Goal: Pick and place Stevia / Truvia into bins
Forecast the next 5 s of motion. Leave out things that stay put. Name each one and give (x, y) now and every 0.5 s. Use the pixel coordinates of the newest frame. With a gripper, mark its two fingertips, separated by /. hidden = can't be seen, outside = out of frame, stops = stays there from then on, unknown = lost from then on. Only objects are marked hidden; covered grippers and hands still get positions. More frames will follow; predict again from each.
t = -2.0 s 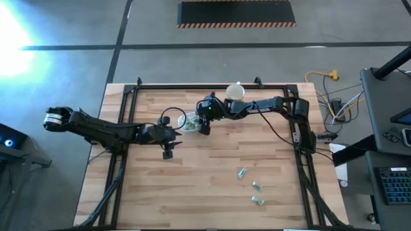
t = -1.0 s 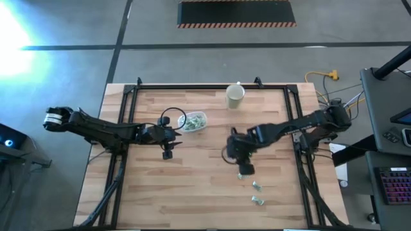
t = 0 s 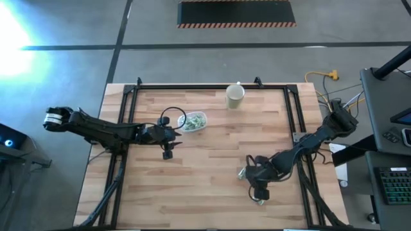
green and white sweetener packet: hidden hidden (257, 186) (256, 187) (256, 189) (256, 191) hidden hidden hidden hidden (203, 120)
robot's right gripper: (255, 184)/(255, 181) (255, 185)/(256, 182) (257, 183)/(258, 179) (256, 186)/(257, 181) (256, 191)/(256, 183) (255, 193)/(255, 185) (255, 192)/(255, 185) (254, 188)/(253, 186) (241, 181)/(241, 180) (218, 156)/(218, 155) (203, 126)/(203, 125)

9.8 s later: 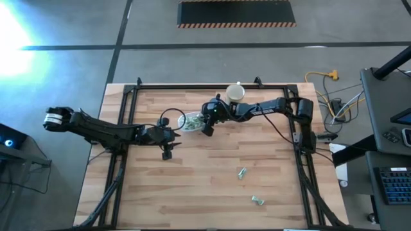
robot's right gripper: (201, 120)/(201, 119) (199, 122)/(200, 118) (218, 145)/(218, 140) (235, 173)/(234, 169) (244, 184)/(243, 181) (255, 199)/(255, 196) (255, 200)/(255, 196) (256, 201)/(257, 194) (256, 200)/(256, 194) (251, 198)/(251, 198) (224, 176)/(224, 176)

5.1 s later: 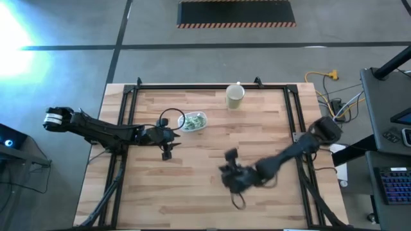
robot's left gripper: (180, 137)/(181, 143) (180, 136)/(181, 142) (175, 128)/(177, 134) (169, 128)/(170, 134) (167, 128)/(169, 134) (167, 128)/(169, 134) (167, 128)/(169, 134) (168, 129)/(169, 135) (168, 130)/(170, 135) stops
robot's right gripper: (220, 168)/(220, 168) (204, 130)/(204, 130) (199, 120)/(199, 120) (197, 117)/(197, 117) (197, 118)/(197, 118) (196, 122)/(196, 119) (196, 121)/(197, 115) (228, 145)/(227, 139) (246, 173)/(244, 167) (245, 176)/(243, 170) (240, 178)/(238, 172)

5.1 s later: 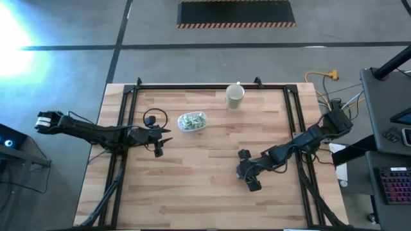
green and white sweetener packet: (240, 173) (228, 164) (212, 146) (191, 128) (185, 121) (187, 117) stops
robot's left gripper: (171, 131)/(172, 137) (171, 131)/(172, 137) (171, 131)/(173, 137) (171, 131)/(173, 137) (171, 131)/(173, 137) (171, 131)/(173, 137) (171, 131)/(173, 137) (171, 131)/(173, 137) (171, 131)/(173, 137) (173, 129)/(175, 135) (171, 123)/(173, 129)
robot's right gripper: (239, 178)/(238, 173) (234, 174)/(234, 174) (210, 143)/(210, 143) (191, 128)/(191, 128) (183, 121)/(183, 121) (187, 115)/(187, 115) (188, 118)/(188, 118) (187, 122)/(188, 117) (191, 122)/(191, 116) (211, 128)/(210, 122) (240, 127)/(240, 121)

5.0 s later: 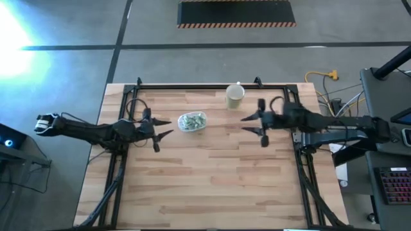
robot's left gripper: (171, 123)/(173, 129) (167, 123)/(169, 129) (162, 124)/(164, 130) (160, 125)/(161, 131) (160, 130)/(160, 136) (161, 131)/(162, 137) stops
robot's right gripper: (240, 127)/(240, 121) (251, 129)/(251, 123) (253, 132)/(252, 126) (260, 132)/(260, 125) (266, 136)/(266, 130) (264, 138)/(263, 132) stops

